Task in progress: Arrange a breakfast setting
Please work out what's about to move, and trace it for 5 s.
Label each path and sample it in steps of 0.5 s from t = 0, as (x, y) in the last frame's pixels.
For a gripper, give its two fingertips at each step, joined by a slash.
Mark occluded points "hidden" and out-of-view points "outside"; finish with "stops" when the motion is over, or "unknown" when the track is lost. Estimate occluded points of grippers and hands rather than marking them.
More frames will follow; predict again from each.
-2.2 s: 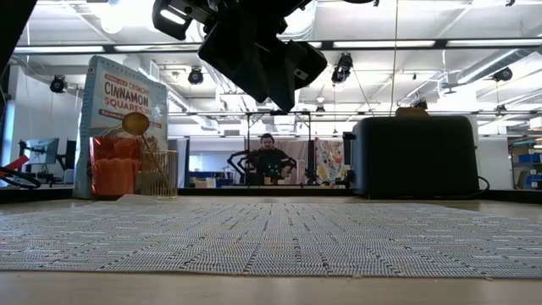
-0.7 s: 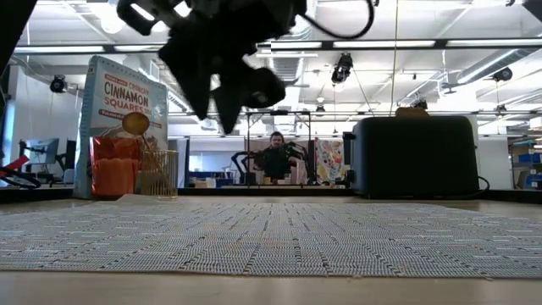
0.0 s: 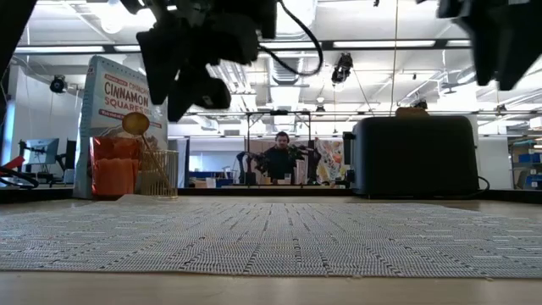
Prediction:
coral red bowl: hidden hidden hidden hidden hidden hidden hidden hidden hidden (30, 103) (89, 134)
robot's left gripper: (169, 118)/(156, 103) (146, 99)/(140, 88) outside outside outside outside outside outside outside (78, 107)/(78, 107) (161, 139)/(161, 139)
robot's right gripper: (508, 89)/(487, 85) (439, 95)/(426, 87) (412, 100)/(403, 91) (390, 102)/(384, 94) (382, 101)/(378, 94) (374, 101)/(372, 94) (374, 100)/(371, 94) (370, 100)/(368, 94) (370, 100)/(368, 93) (372, 100)/(368, 94) (377, 103)/(372, 97)

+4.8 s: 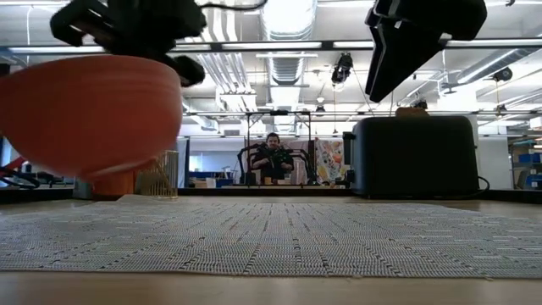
coral red bowl: (88, 116) (91, 162) (93, 168) (93, 170) (93, 170) (93, 170) (164, 141) (181, 132) (178, 149) (174, 170) (174, 170)
robot's left gripper: (157, 118)/(157, 118) (172, 153)/(172, 153) (177, 152)/(167, 150) (172, 152)/(157, 149) (187, 160)/(172, 157) (177, 161)/(177, 161) (208, 151)/(208, 151) (218, 141)/(218, 141) (214, 152)/(214, 152) (215, 162)/(212, 159) (212, 126)/(204, 114)
robot's right gripper: (376, 102)/(371, 96) (377, 103)/(372, 97) (379, 103)/(373, 97) (379, 103)/(374, 97) (376, 102)/(371, 96) (373, 101)/(368, 96) (366, 99)/(363, 95) (362, 98)/(359, 94) (356, 95)/(354, 92) (352, 93)/(351, 91) (351, 93)/(350, 90)

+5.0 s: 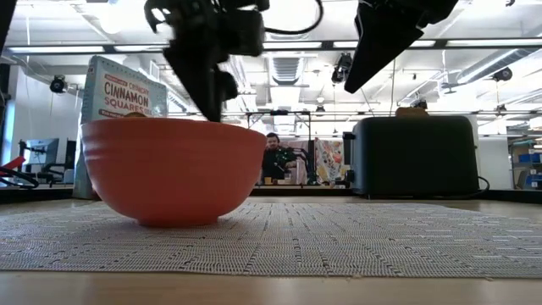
pink plate: hidden hidden hidden hidden hidden hidden hidden (25, 15) (56, 24) (83, 32) (97, 4)
robot's left gripper: (212, 126)/(204, 114) (73, 94)/(57, 78) outside outside outside outside outside outside (54, 93)/(54, 93) (87, 101)/(87, 101) (121, 54)/(121, 54)
robot's right gripper: (351, 93)/(350, 90) (344, 89)/(344, 88) (343, 89)/(343, 88) (341, 88)/(342, 87) (335, 84)/(337, 85) (334, 84)/(336, 84) (317, 73)/(317, 73) (288, 49)/(294, 56) outside/(262, 23) outside/(257, 11) outside/(254, 11)

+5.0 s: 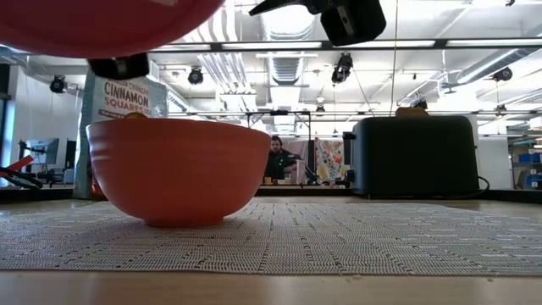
coral red bowl: (180, 170) (180, 170) (180, 170) (195, 164) (222, 154) (233, 148) (182, 162) (162, 168) stops
pink plate: (97, 4) (110, 6) (160, 3) (231, 28) (303, 74) (359, 102) (357, 61) (363, 78) (374, 134) (386, 190) (386, 200)
robot's left gripper: (121, 54)/(121, 54) (172, 46)/(172, 46) (176, 31)/(176, 31) (177, 37)/(171, 24) (187, 6)/outside outside outside outside outside (118, 6)/outside (131, 18)/(128, 18)
robot's right gripper: outside/(254, 11) outside/(252, 2) (259, 8)/(261, 11) (294, 52)/(295, 53) (395, 76)/(395, 77) (375, 93)/(375, 93) (379, 72)/(380, 72) (434, 98)/(434, 98) (430, 154)/(431, 154) (407, 159)/(412, 162) (393, 116)/(401, 124)

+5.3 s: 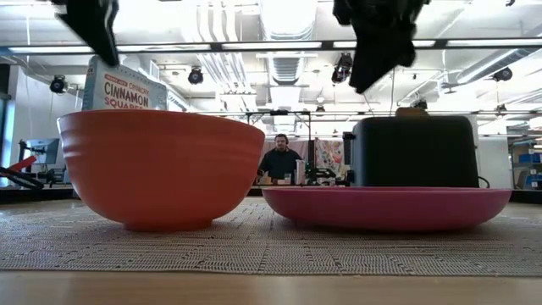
robot's left gripper: (117, 68)/(116, 69) (114, 112)/(115, 112) (132, 125)/(135, 125) (132, 134)/(135, 133) (130, 142)/(133, 143) (126, 139)/(129, 139) (117, 148)/(121, 150) (117, 152)/(118, 152) (116, 147)/(116, 147) (149, 115)/(149, 115) (187, 112)/(187, 112)
robot's right gripper: (353, 87)/(358, 92) (336, 65)/(340, 70) (331, 60)/(335, 66) stops

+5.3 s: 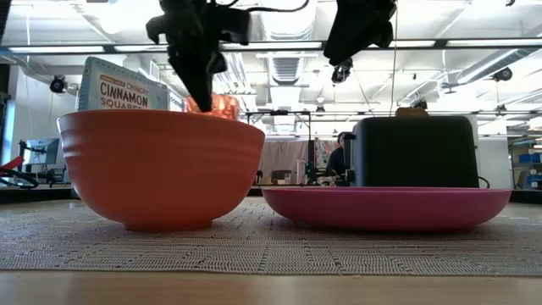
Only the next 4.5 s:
shiny copper cup: (212, 136) (238, 150) (245, 154) (245, 157) stops
robot's left gripper: (208, 111)/(208, 111) (231, 123)/(231, 123) (236, 124)/(236, 124) (234, 128)/(232, 127) (246, 108)/(241, 105) (198, 94)/(194, 94) (156, 116)/(152, 119) (159, 144)/(158, 147) (164, 143)/(164, 147) (162, 156)/(163, 160)

